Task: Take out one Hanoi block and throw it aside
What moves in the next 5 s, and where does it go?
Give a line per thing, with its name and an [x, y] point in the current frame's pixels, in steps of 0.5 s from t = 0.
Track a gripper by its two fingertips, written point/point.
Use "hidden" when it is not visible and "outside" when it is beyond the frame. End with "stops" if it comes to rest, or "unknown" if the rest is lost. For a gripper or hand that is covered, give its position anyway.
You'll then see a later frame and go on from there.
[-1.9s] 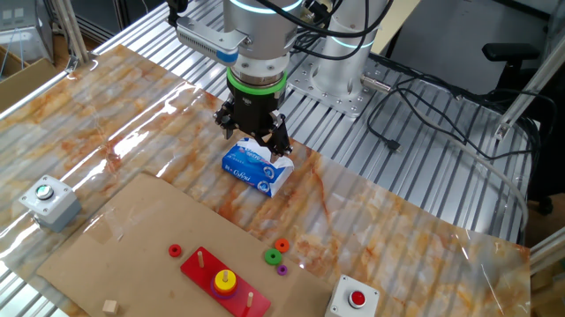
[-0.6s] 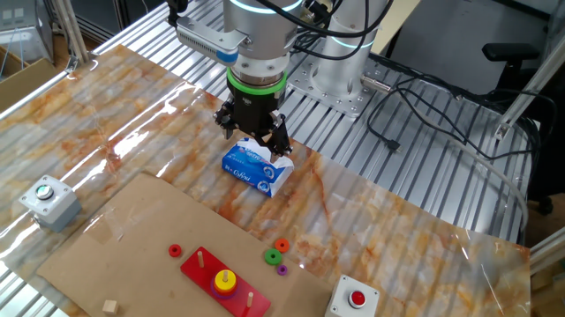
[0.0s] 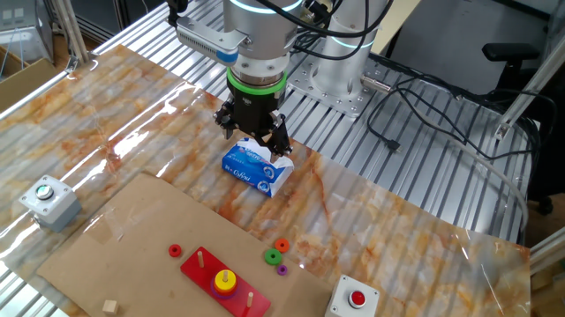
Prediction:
gripper: [273, 159]/[230, 136] [267, 160]/[236, 140] [263, 160]/[243, 143] [267, 166]/[248, 148] [263, 184]/[243, 164] [259, 201]/[239, 180] [255, 212]/[236, 189] [250, 223]/[231, 200] stops

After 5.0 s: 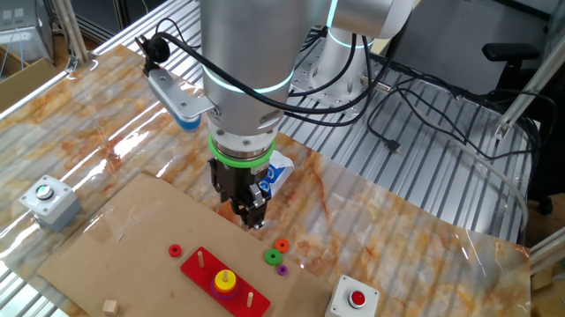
gripper: [246, 225]/[227, 201] [248, 228]/[225, 197] [251, 227]/[222, 198] [255, 222]/[219, 200] [256, 222]/[217, 203] [258, 232]/[220, 211] [262, 252]/[223, 230] [258, 260]/[220, 238] [252, 272]/[214, 250] [248, 280]/[210, 258] [245, 285]/[208, 263]

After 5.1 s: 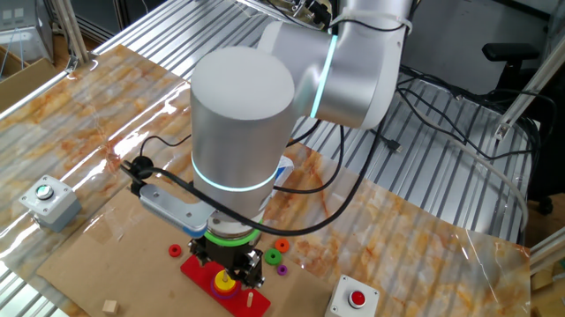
gripper: [245, 285]/[208, 263] [244, 288]/[208, 266] [244, 289]/[208, 267] [244, 290]/[208, 269] [240, 290]/[212, 273] [239, 290]/[213, 274] [237, 289]/[214, 275] [234, 288]/[217, 277] [233, 286]/[218, 277] [232, 285]/[218, 277] [232, 279]/[217, 270]

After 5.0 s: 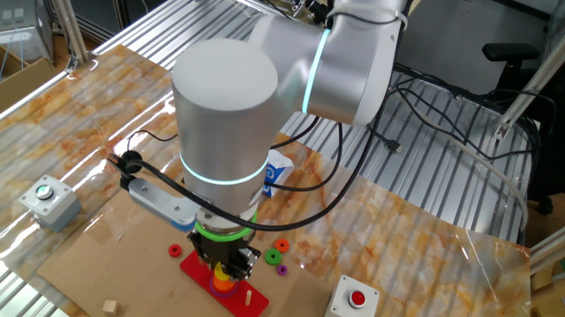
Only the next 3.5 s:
yellow ring: [223, 271] [224, 266] [228, 260] [238, 249] [236, 245] [222, 247] stops
gripper: [232, 277]/[218, 268] [233, 272]/[218, 263] [238, 266]/[223, 257] [249, 253]/[235, 244] [255, 245]/[241, 236] [261, 247]/[236, 231] stops

